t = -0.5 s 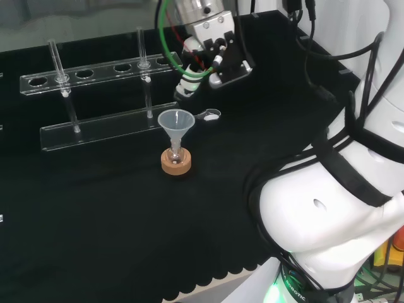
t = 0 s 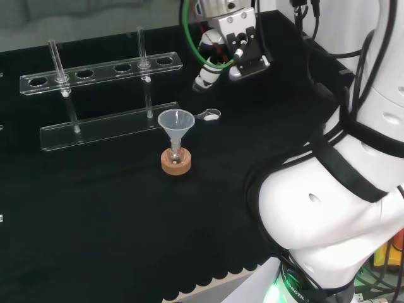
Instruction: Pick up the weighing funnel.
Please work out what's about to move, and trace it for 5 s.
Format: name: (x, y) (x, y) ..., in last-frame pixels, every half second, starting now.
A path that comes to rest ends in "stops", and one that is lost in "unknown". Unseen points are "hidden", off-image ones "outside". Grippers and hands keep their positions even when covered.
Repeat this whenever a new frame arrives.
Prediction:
robot's hand: (200, 71) (218, 71) (219, 82) (218, 85) (215, 96) (214, 105) (214, 107) (210, 110) stops

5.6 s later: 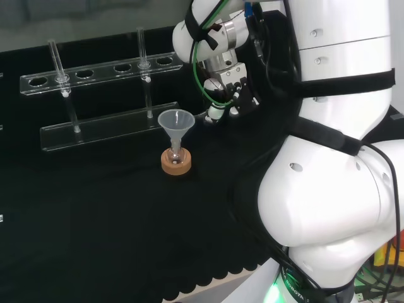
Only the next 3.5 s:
clear glass weighing funnel with white powder: (207, 116) (207, 116) (207, 116) (207, 116) (207, 114) (211, 104) (219, 90) (223, 82)
robot's hand: (209, 114) (210, 116) (212, 116) (211, 116) (215, 115) (220, 105) (229, 93) (237, 83)

